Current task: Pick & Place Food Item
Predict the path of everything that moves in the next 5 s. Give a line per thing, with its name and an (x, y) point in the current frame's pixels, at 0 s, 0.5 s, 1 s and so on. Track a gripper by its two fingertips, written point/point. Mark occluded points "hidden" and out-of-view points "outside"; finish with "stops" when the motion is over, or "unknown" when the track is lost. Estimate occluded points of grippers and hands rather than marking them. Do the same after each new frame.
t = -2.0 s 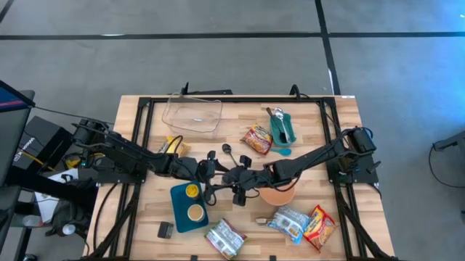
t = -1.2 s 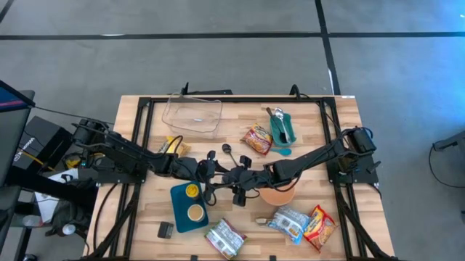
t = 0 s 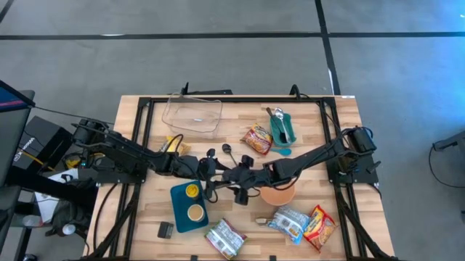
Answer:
dark bottle with gray cap: (228, 176) (227, 176) (222, 173) (208, 175) (190, 180) (179, 188) (178, 188) (177, 190) (178, 191) stops
robot's left gripper: (231, 172)/(231, 182) (231, 171)/(230, 182) (226, 168)/(225, 179) (212, 168)/(212, 180) (194, 174)/(193, 186) (184, 183)/(183, 194) (182, 181)/(182, 192) (181, 186)/(180, 197) (182, 185)/(182, 196) stops
robot's right gripper: (228, 187)/(230, 174) (232, 190)/(235, 177) (238, 182)/(241, 169) (239, 177)/(244, 165) (239, 177)/(244, 164) (239, 177)/(244, 164) (239, 175)/(244, 162) (238, 174)/(244, 162) stops

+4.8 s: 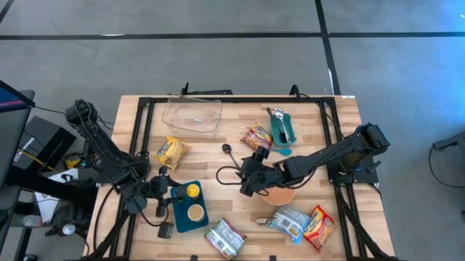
robot's left gripper: (184, 187)/(184, 198) (185, 188)/(185, 199) (184, 189)/(184, 200) (184, 190)/(183, 203) (184, 189)/(183, 203) (182, 187)/(181, 199) (182, 170)/(183, 181) (183, 147)/(189, 157) (193, 147)/(196, 155) (191, 173)/(191, 178) (186, 208)/(186, 209)
robot's right gripper: (236, 172)/(242, 160) (236, 172)/(242, 160) (236, 172)/(242, 160) (236, 172)/(241, 160) (236, 172)/(241, 160) (236, 172)/(241, 160) (234, 167)/(240, 155) (230, 150)/(236, 138) (232, 145)/(238, 133) (231, 143)/(237, 132) (229, 142)/(235, 131)

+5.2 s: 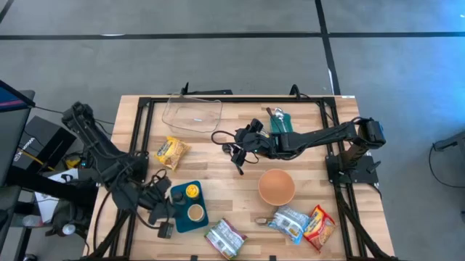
robot's left gripper: (183, 216)/(183, 216) (178, 225)/(178, 225) (171, 222)/(171, 222) (163, 228)/(163, 228) (163, 228)/(163, 228) (160, 230)/(160, 230) (153, 230)/(161, 233) (156, 228)/(167, 231) (157, 229)/(168, 232) stops

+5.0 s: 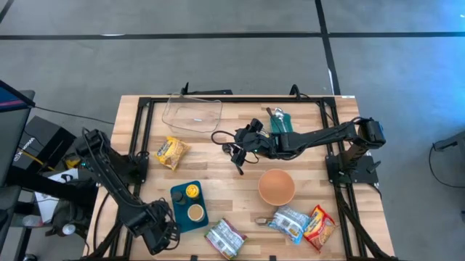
robot's left gripper: (158, 231)/(167, 233) (158, 233)/(167, 235) (159, 233)/(166, 235) (160, 233)/(165, 235) (159, 232)/(164, 235) (161, 229)/(167, 231) (165, 225)/(170, 227) (174, 215)/(180, 216) (178, 212)/(183, 212) stops

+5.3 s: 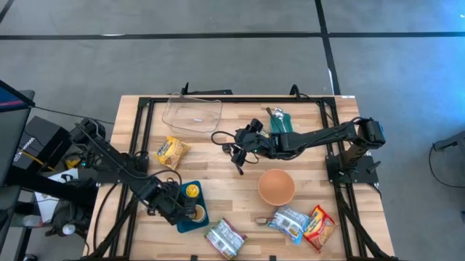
robot's left gripper: (178, 214)/(184, 214) (177, 214)/(183, 214) (176, 215)/(184, 214) (177, 215)/(185, 216) (179, 217)/(186, 217) (181, 214)/(187, 214) (178, 213)/(185, 213) (178, 213)/(185, 213) (178, 212)/(185, 213) (177, 216)/(185, 218) (184, 201)/(189, 203)

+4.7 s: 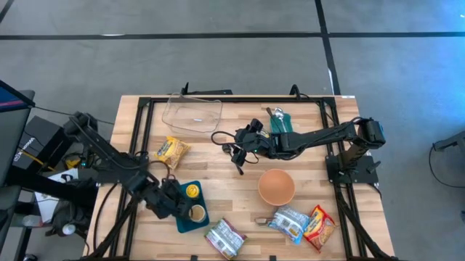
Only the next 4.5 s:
robot's left gripper: (177, 213)/(185, 215) (188, 189)/(193, 193) (193, 155)/(198, 160) (189, 144)/(194, 148) (190, 144)/(194, 148) (190, 143)/(194, 146) (190, 131)/(194, 134) (190, 134)/(194, 137) (187, 132)/(191, 135) (183, 132)/(187, 136)
robot's right gripper: (229, 143)/(236, 131) (230, 143)/(236, 132) (231, 144)/(237, 132) (239, 142)/(245, 131) (244, 145)/(249, 133) (238, 142)/(241, 133) (238, 136)/(241, 132) (236, 141)/(240, 137) (231, 144)/(235, 141) (230, 145)/(234, 142)

